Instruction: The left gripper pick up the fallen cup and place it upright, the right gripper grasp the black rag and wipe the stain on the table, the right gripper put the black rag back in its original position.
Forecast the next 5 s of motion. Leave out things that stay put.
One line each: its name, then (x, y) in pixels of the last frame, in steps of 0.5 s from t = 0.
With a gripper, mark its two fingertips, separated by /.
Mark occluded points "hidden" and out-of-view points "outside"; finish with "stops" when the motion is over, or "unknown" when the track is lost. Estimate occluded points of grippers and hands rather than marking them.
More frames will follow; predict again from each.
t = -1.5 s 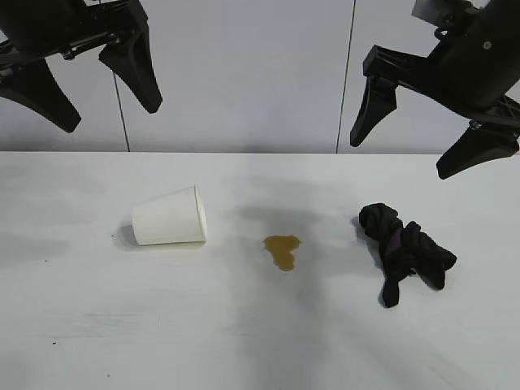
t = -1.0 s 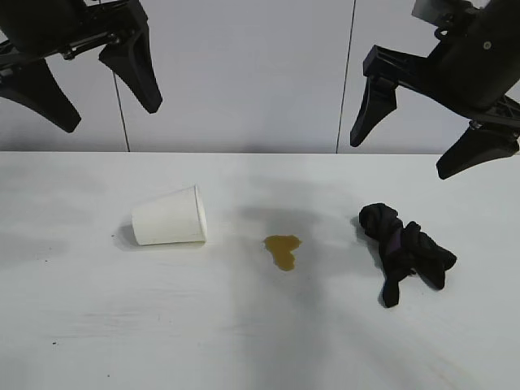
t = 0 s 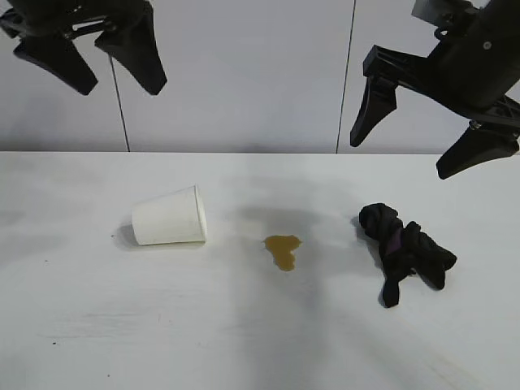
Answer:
white paper cup: (171, 217) (171, 217) (171, 217) (170, 218) (167, 218) (167, 223) (166, 214) (160, 161) (154, 108) (144, 152) (144, 191)
robot's left gripper: (115, 98)/(161, 97) (178, 143)/(194, 173) (189, 196)/(199, 230) (194, 214)/(204, 248) (198, 229)/(205, 264) (193, 237)/(194, 268) (195, 235)/(196, 260) (214, 157)/(221, 173) (188, 81)/(192, 88) (166, 158)/(170, 176) (166, 189)/(170, 207)

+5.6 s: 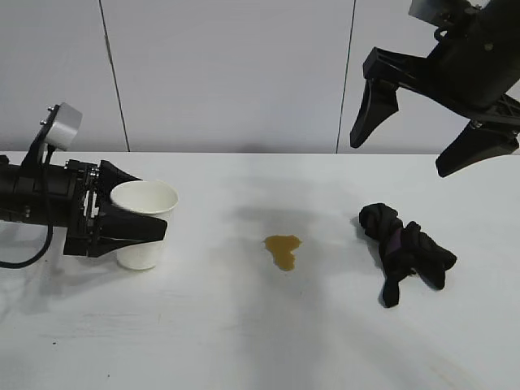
black rag: (405, 250) (405, 250) (405, 250) (405, 250) (405, 250) (405, 250) (405, 250) (403, 250) (377, 249) (306, 253) (311, 263)
robot's left gripper: (166, 207)/(171, 229) (157, 159)/(169, 168) (79, 110)/(113, 95) (104, 151)/(148, 131) (107, 158)/(153, 133) (109, 162)/(155, 136) stops
robot's right gripper: (372, 152)/(426, 169) (372, 152)/(426, 169) (372, 152)/(426, 169) (372, 152)/(426, 168) (372, 153)/(426, 168) (388, 177)/(441, 183) (384, 242)/(424, 244) (391, 250)/(409, 252) (385, 243)/(390, 244) (292, 241)/(298, 242) (307, 255)/(312, 256)

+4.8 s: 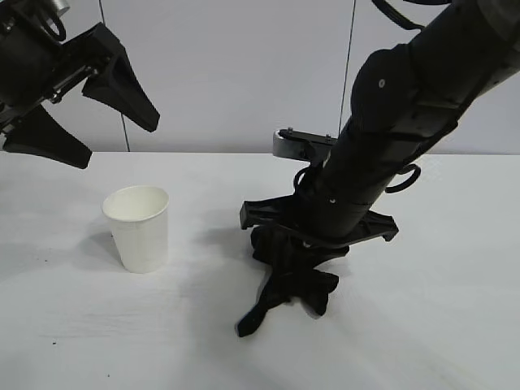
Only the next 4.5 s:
black rag: (291, 276) (341, 243) (283, 250) (278, 241) (327, 224) (366, 232) (390, 254) (401, 264) stops
robot's left gripper: (109, 164)/(155, 138) (109, 165)/(155, 138) (109, 165)/(155, 138) (110, 167)/(156, 140) (110, 168)/(156, 141) (110, 168)/(156, 140) (118, 166)/(163, 135) (139, 166)/(186, 137) (134, 169)/(181, 143) (134, 169)/(181, 143)
robot's right gripper: (290, 270)/(296, 270) (342, 244)/(348, 245) (272, 265)/(278, 266) (268, 243)/(273, 244) (339, 232)/(344, 233) (382, 243)/(388, 244) (381, 229)/(429, 239) (370, 168)/(425, 187) (377, 173)/(433, 189) (378, 173)/(434, 189)

